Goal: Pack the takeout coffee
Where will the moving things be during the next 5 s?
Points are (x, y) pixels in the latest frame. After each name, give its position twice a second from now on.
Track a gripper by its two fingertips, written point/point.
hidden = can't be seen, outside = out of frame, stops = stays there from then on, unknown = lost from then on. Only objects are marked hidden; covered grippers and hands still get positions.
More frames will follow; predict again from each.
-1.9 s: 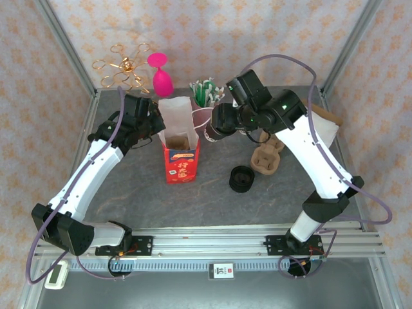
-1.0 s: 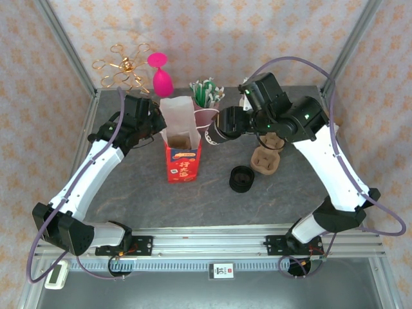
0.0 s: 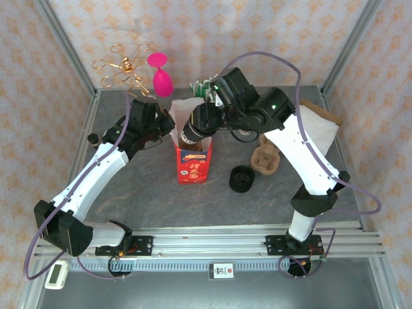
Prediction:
black lidded coffee cup: (196, 129) (198, 135) (201, 140) (202, 143) (202, 144) (200, 146) (199, 147) (199, 146) (198, 145) (198, 145) hidden
red paper bag: (192, 141) (196, 141) (200, 142) (201, 143) stops
robot's left gripper: (171, 121)/(171, 121) (177, 121)/(177, 121) (181, 120)/(181, 120) (181, 122)/(181, 122) (179, 124)/(181, 122) (181, 125)/(182, 124) (180, 125)/(180, 125) stops
robot's right gripper: (197, 119)/(214, 120) (197, 124)/(214, 124) (197, 130)/(213, 130) (196, 137)/(212, 136) (196, 139)/(212, 139) (194, 143)/(210, 142) (192, 144)/(208, 143) (189, 139)/(204, 138) (189, 136)/(204, 136) (192, 140)/(207, 138) (194, 143)/(209, 141)

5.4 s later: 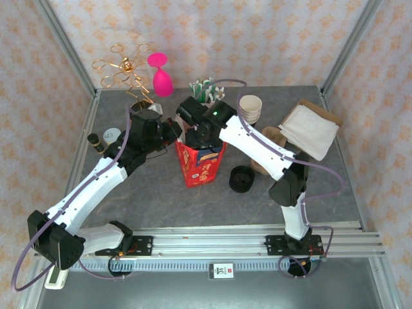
robot's left gripper: (180, 127)/(180, 127) (179, 127)/(180, 127) (179, 128)/(179, 128) (179, 128)/(179, 127) (179, 126)/(179, 126) (179, 126)/(179, 126) (179, 127)/(179, 127) (178, 127)/(178, 126) (178, 127)/(178, 127) (166, 123)/(174, 118) (160, 104)/(175, 99)
robot's right gripper: (194, 145)/(209, 143) (193, 147)/(208, 145) (192, 148)/(207, 146) (190, 148)/(204, 145) (190, 147)/(204, 145) (190, 141)/(205, 139) (192, 137)/(207, 135) (194, 136)/(209, 135) (195, 141)/(210, 139) stops

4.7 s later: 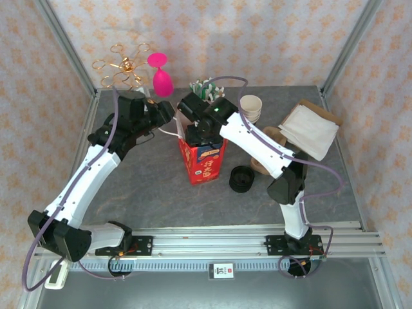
red paper bag: (202, 143) (201, 141) (201, 141) (200, 141) (199, 141) (198, 140) (197, 139) (196, 138) stops
robot's left gripper: (159, 114)/(170, 108) (163, 101)/(178, 97) (172, 103)/(182, 102) (177, 103)/(180, 103) (180, 104)/(181, 104) (176, 104)/(183, 103) (171, 103)/(179, 101) (169, 107)/(177, 105) (166, 107)/(174, 105) (157, 100)/(167, 96) (149, 107)/(159, 103)

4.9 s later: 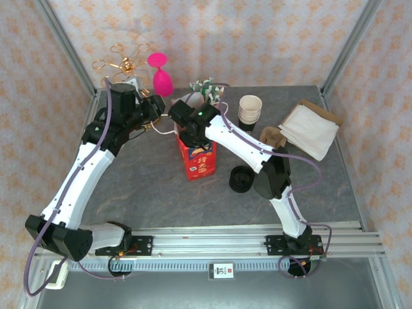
robot's left gripper: (150, 105)/(160, 101) (147, 116)/(157, 112) (148, 120)/(158, 116) (150, 124)/(160, 119) (150, 125)/(160, 120) (146, 131)/(159, 126) (144, 132)/(158, 127) stops

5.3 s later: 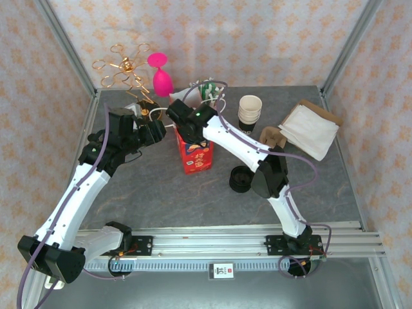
robot's left gripper: (145, 133)/(161, 127) (148, 135)/(163, 129) (148, 135)/(164, 129) (149, 136)/(165, 130) (149, 136)/(165, 130) (150, 136)/(165, 130) (152, 136)/(168, 130) (156, 135)/(172, 130) stops
robot's right gripper: (186, 142)/(201, 139) (190, 141)/(205, 138) (191, 141)/(206, 138) (191, 142)/(208, 138) stops

